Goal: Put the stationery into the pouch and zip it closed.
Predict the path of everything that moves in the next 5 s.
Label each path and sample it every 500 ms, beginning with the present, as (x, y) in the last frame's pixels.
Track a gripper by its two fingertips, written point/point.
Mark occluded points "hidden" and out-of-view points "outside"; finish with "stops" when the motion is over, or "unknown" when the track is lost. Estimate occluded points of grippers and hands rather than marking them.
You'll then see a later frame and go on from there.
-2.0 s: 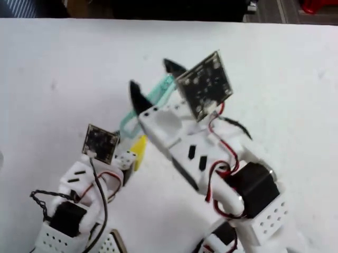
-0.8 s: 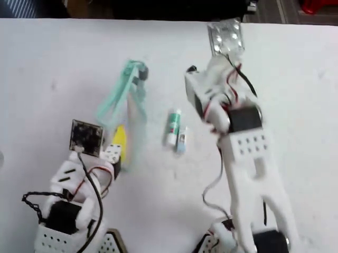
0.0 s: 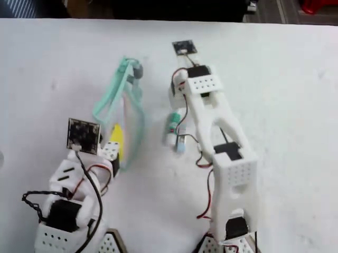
translucent teal zipper pouch: (122, 111) (122, 110) (121, 110) (121, 110) (121, 110) (121, 110) (121, 110) (126, 111) (135, 113) (145, 115) (146, 115)
green and white glue stick: (173, 128) (170, 128) (167, 128) (167, 128) (167, 128) (164, 129) (161, 129) (163, 129) (165, 129) stops
light blue eraser: (182, 140) (180, 141) (180, 143) (180, 144) (180, 144) (179, 146) (181, 145) (186, 141) (190, 137) (194, 133) (195, 133)
left gripper: (113, 123)/(117, 124) (113, 122)/(117, 123) (113, 122)/(117, 122) (113, 122)/(117, 122) (113, 122)/(117, 122) (113, 122)/(117, 122) (113, 122)/(117, 123) (117, 123)/(122, 124) (126, 126)/(130, 127) (134, 128)/(138, 130) (136, 129)/(140, 130)
right gripper: (178, 110)/(198, 106) (175, 124)/(194, 121) (172, 133)/(190, 131) (171, 138)/(187, 135) (172, 143)/(186, 140) (172, 143)/(185, 141) (176, 140)/(188, 140) (182, 135)/(194, 135) (186, 132)/(197, 132) (190, 128)/(201, 129) (191, 128)/(202, 128)

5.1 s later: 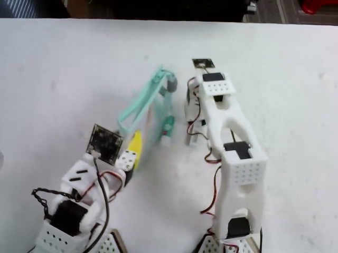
translucent teal zipper pouch: (146, 115) (153, 118) (153, 118) (148, 117) (143, 116) (138, 115) (140, 116) (142, 117) (144, 119) (140, 117) (138, 116)
light blue eraser: (195, 133) (195, 133) (195, 133) (195, 124) (194, 115) (194, 105) (173, 98) (153, 91) (132, 84) (134, 89) hidden
left gripper: (136, 129)/(140, 130) (144, 133)/(148, 135) (144, 134)/(148, 137) (140, 132)/(145, 134) (137, 130)/(141, 132) (134, 128)/(138, 130) (136, 130)/(141, 132) (139, 132)/(143, 134) (142, 134)/(146, 137) stops
right gripper: (191, 128)/(202, 128) (191, 128)/(202, 128) (191, 128)/(202, 128) (190, 114)/(201, 112) (189, 100)/(201, 97) (187, 86)/(201, 81) (165, 81)/(177, 76) (142, 77)/(154, 71) (119, 72)/(130, 66) (122, 80)/(132, 74) (126, 84)/(149, 73)

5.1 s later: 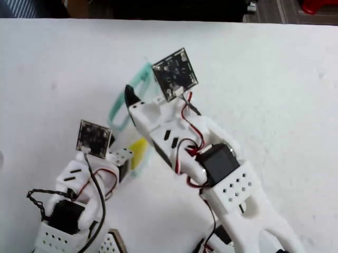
translucent teal zipper pouch: (138, 116) (133, 114) (101, 110) (102, 110) (109, 111) (128, 114) (152, 122) (158, 123) stops
green and white glue stick: hidden (168, 130) (168, 130) (168, 130) (172, 129) (180, 125) (183, 124) (187, 123) (197, 98) (206, 80) (202, 81)
left gripper: (142, 134)/(146, 137) (126, 126)/(130, 128) (98, 121)/(102, 121) (98, 121)/(102, 121) (105, 121)/(109, 122) (124, 125)/(128, 126) (144, 135)/(148, 137) (149, 137)/(153, 139) (145, 136)/(149, 138) (143, 136)/(147, 138) (145, 138)/(149, 140)
right gripper: (128, 84)/(155, 72) (167, 66)/(196, 59) (172, 107)/(198, 100) (163, 125)/(183, 118) (166, 129)/(183, 125) (175, 126)/(188, 125) (177, 125)/(190, 125) (181, 124)/(194, 124) (192, 95)/(206, 93) (198, 76)/(216, 69) (188, 79)/(212, 67)

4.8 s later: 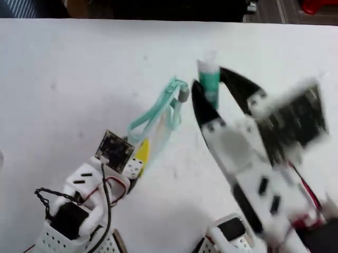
green and white glue stick: (209, 82) (192, 79) (162, 77) (133, 77) (134, 80) (134, 81) (138, 89) (146, 96) (152, 102) hidden hidden
left gripper: (144, 137)/(148, 139) (147, 139)/(151, 142) (147, 140)/(152, 142) (146, 140)/(151, 142) (148, 142)/(152, 144) (148, 142)/(152, 144) (149, 143)/(153, 145) (149, 143)/(154, 146) (149, 143)/(153, 145) (146, 140)/(150, 143) (144, 138)/(148, 140)
right gripper: (195, 80)/(219, 67) (177, 78)/(203, 66) (148, 77)/(172, 65) (123, 78)/(140, 67) (124, 81)/(141, 69) (124, 81)/(141, 70) (129, 90)/(145, 79) (136, 97)/(153, 87) (139, 100)/(162, 89) (150, 91)/(178, 75) (156, 84)/(189, 65)

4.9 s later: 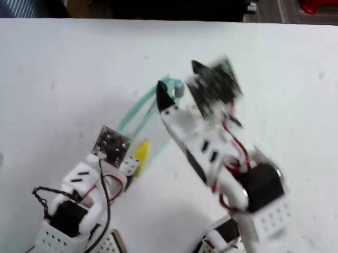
translucent teal zipper pouch: (150, 121) (151, 120) (152, 119) (150, 114) (151, 100) (160, 98) (172, 120) (184, 141) (192, 154) (193, 154) (194, 152)
left gripper: (144, 138)/(148, 140) (144, 136)/(148, 138) (144, 135)/(149, 138) (140, 135)/(152, 142) (119, 129)/(146, 138) (103, 121)/(132, 127) (113, 126)/(141, 135) (123, 131)/(150, 143) (127, 134)/(153, 149) (122, 135)/(149, 154) (127, 140)/(151, 164)
right gripper: (160, 81)/(192, 61) (143, 99)/(174, 81) (141, 105)/(162, 93) (149, 96)/(160, 91) (151, 86)/(158, 82) (149, 93)/(155, 87) (155, 117)/(158, 110) (161, 141)/(162, 134) (165, 151)/(164, 144) (167, 144)/(166, 136) (169, 141)/(168, 132)

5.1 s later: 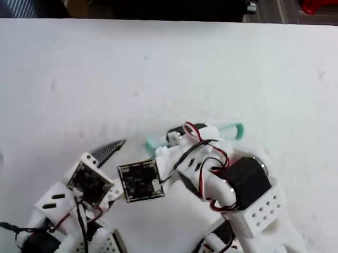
translucent teal zipper pouch: (193, 150) (199, 141) (190, 153) (187, 157) (184, 162) (174, 162) (164, 150) (164, 137) (157, 127) (148, 117) (143, 112)
left gripper: (126, 140)/(150, 164) (126, 137)/(155, 158) (135, 150)/(160, 176) (134, 145)/(160, 178) (132, 140)/(159, 179) (141, 139)/(160, 181) (152, 143)/(163, 171) (154, 129)/(161, 138) (149, 122)/(155, 127) (142, 118)/(149, 124) (138, 115)/(145, 121)
right gripper: (168, 141)/(166, 133) (171, 148)/(168, 137) (166, 152)/(164, 141) (163, 157)/(161, 145) (160, 161)/(157, 150) (146, 169)/(143, 159) (142, 165)/(138, 155) (157, 136)/(159, 104) (155, 134)/(163, 100) (148, 140)/(161, 111) (138, 145)/(153, 120)

